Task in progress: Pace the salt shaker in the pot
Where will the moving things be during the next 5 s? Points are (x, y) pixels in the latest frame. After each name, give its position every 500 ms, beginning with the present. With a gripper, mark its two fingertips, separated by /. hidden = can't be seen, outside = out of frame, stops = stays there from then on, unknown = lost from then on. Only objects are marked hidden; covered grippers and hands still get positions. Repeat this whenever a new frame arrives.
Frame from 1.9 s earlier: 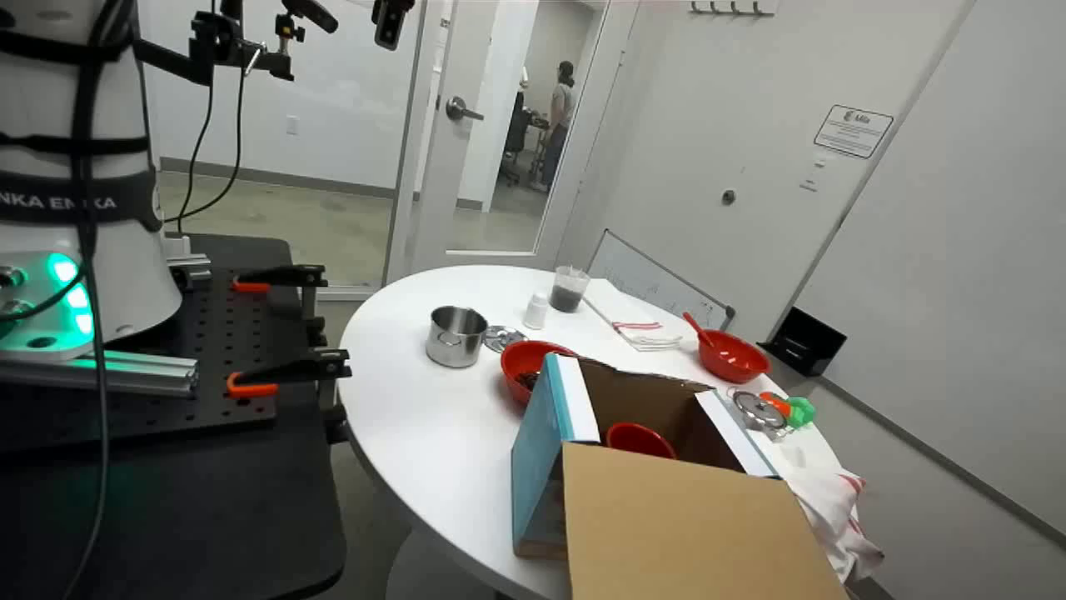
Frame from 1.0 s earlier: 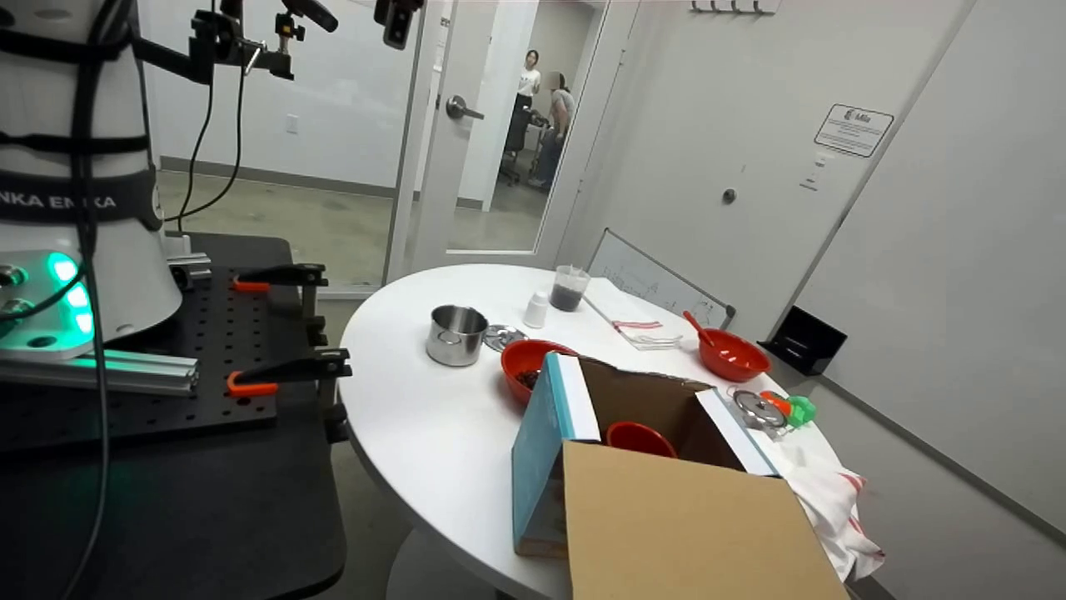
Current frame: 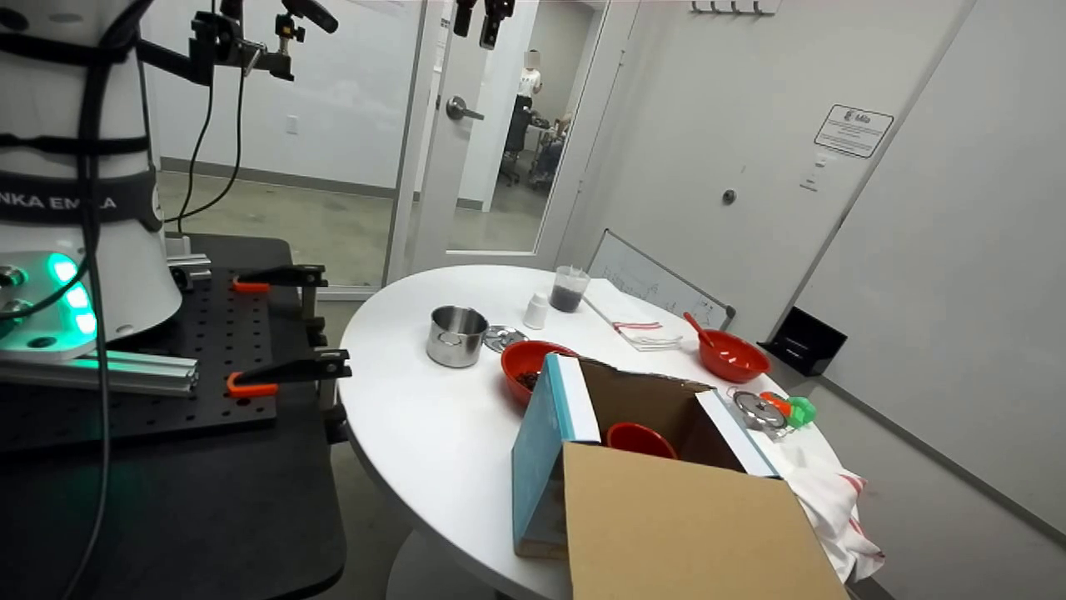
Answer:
gripper: (488, 49)/(463, 38) (489, 50)/(463, 38) (521, 62)/(493, 53) (557, 113)/(527, 103) (584, 155)/(555, 141) (591, 202)/(564, 185) (583, 217)/(557, 200) (553, 206)/(531, 191) (563, 225)/(545, 209) (568, 259)/(551, 244) (564, 280)/(549, 264)

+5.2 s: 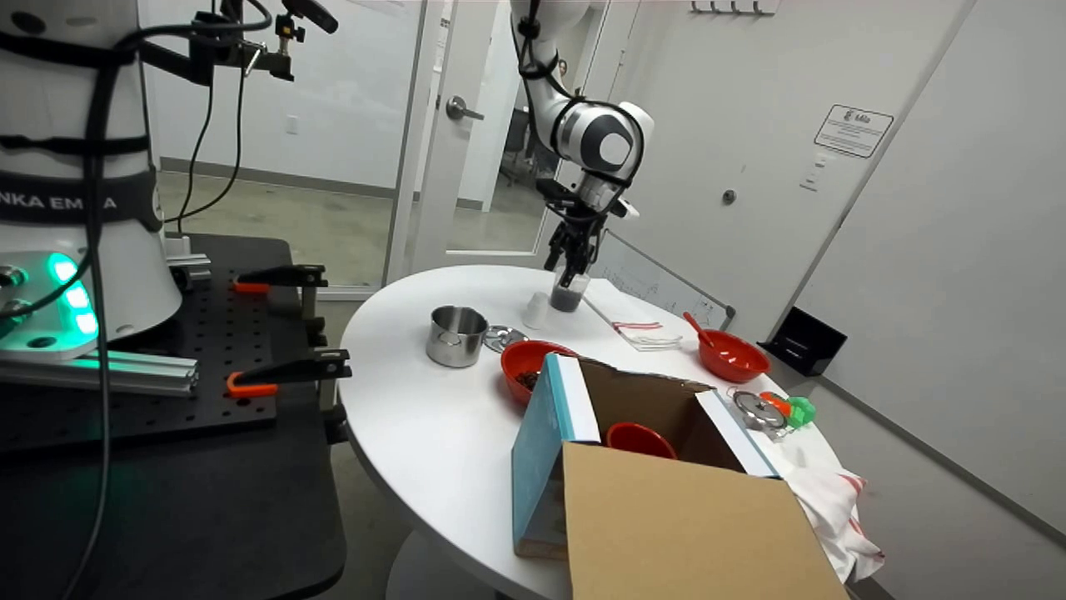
white salt shaker: (536, 310) (536, 310) (536, 310) (535, 309) (533, 297) (547, 280) (556, 273) (558, 269) (566, 270) (546, 275) (520, 270)
gripper: (562, 287)/(548, 271) (551, 299)/(540, 281) (544, 308)/(536, 291) (541, 306)/(537, 298) (540, 293)/(537, 286) (555, 273)/(551, 267) (564, 267)/(561, 260) (565, 262)/(564, 256) (572, 263)/(573, 256) (552, 266)/(555, 259) (526, 260)/(531, 254)

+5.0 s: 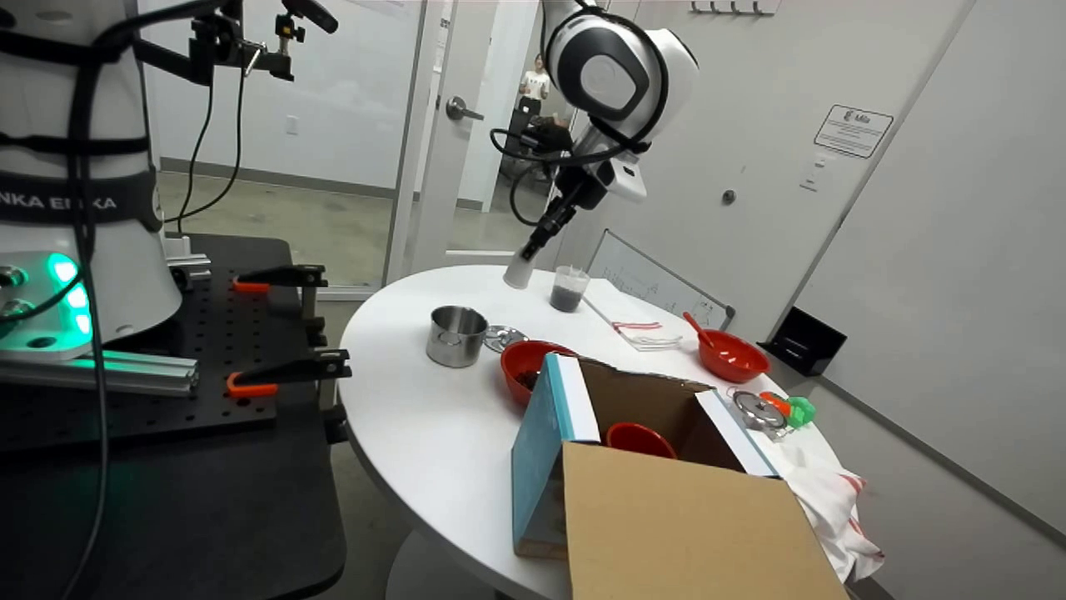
white salt shaker: (520, 270) (502, 262) (488, 270) (462, 294) (468, 310) (474, 323) (483, 330) (490, 338) (489, 332) (494, 308) (491, 298)
small steel pot: (456, 337) (456, 337) (456, 337) (456, 337) (456, 337) (460, 337) (471, 333) (493, 338) (492, 332) (499, 308) (496, 298)
gripper: (526, 260)/(531, 254) (509, 252)/(514, 246) (495, 261)/(500, 254) (467, 286)/(473, 280) (474, 303)/(480, 296) (482, 318)/(488, 311) (490, 327)/(496, 320) (487, 336)/(498, 322) (486, 331)/(497, 316) (491, 305)/(500, 290) (495, 293)/(503, 278)

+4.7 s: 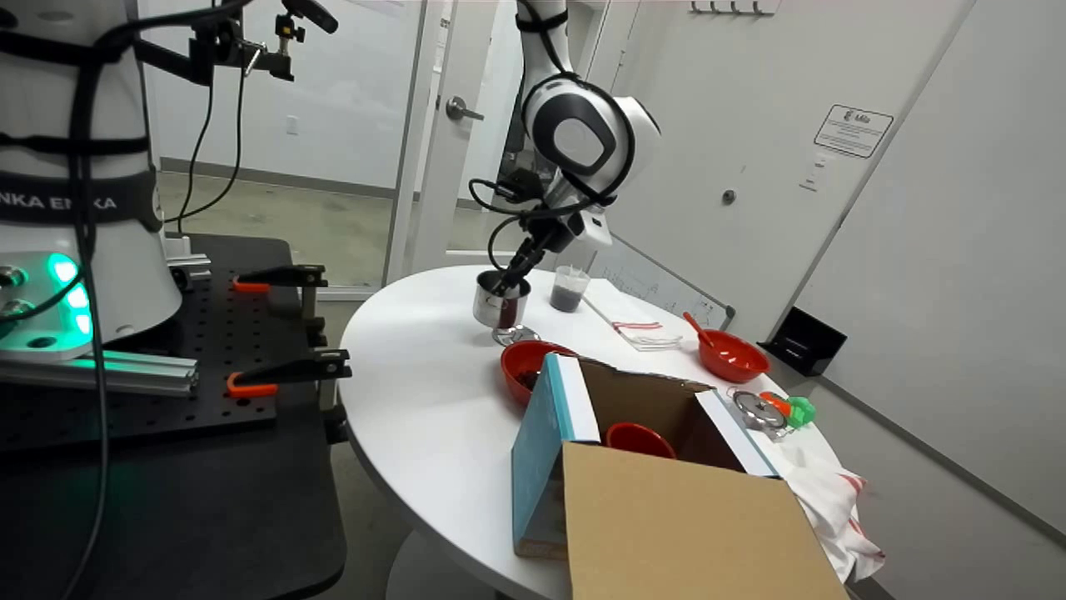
white salt shaker: (496, 300) (489, 297) (480, 308) (484, 330) (496, 330) (499, 330) (498, 330) (498, 327) stops
small steel pot: (501, 300) (493, 297) (485, 310) (489, 330) (501, 332) stops
gripper: (495, 298)/(504, 283) (490, 293)/(499, 278) (480, 308)/(489, 294) (485, 328)/(494, 314) (498, 329)/(506, 315) (496, 333)/(501, 325) (497, 329)/(502, 320) (496, 326)/(502, 314) (499, 319)/(503, 313) (492, 320)/(501, 305) (489, 313)/(494, 304)

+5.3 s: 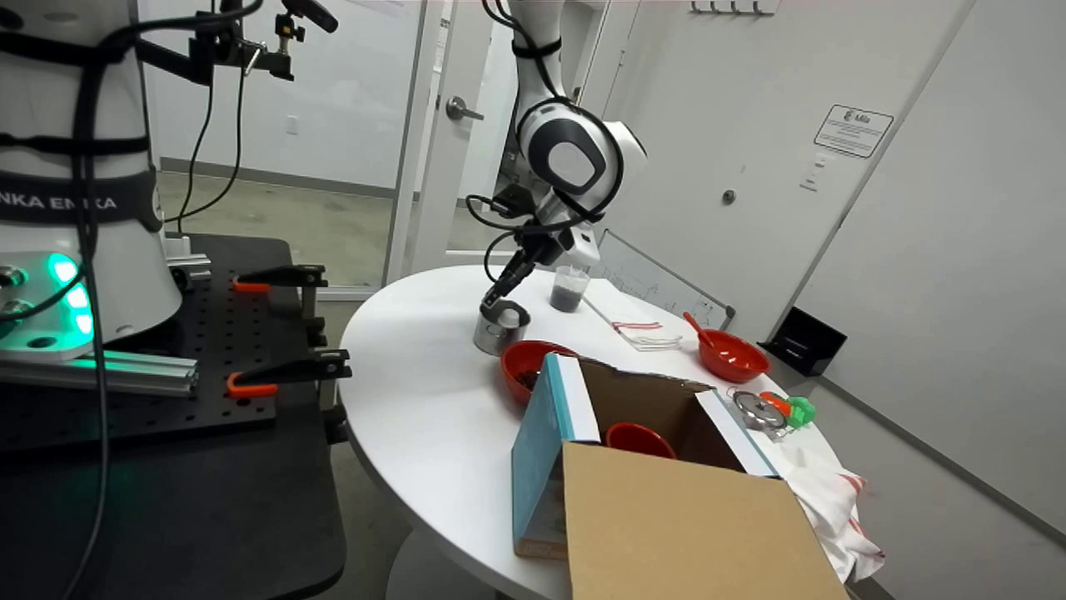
gripper: (487, 305)/(490, 299) (476, 284)/(480, 266) (485, 263)/(476, 243) (498, 257)/(475, 236) stops

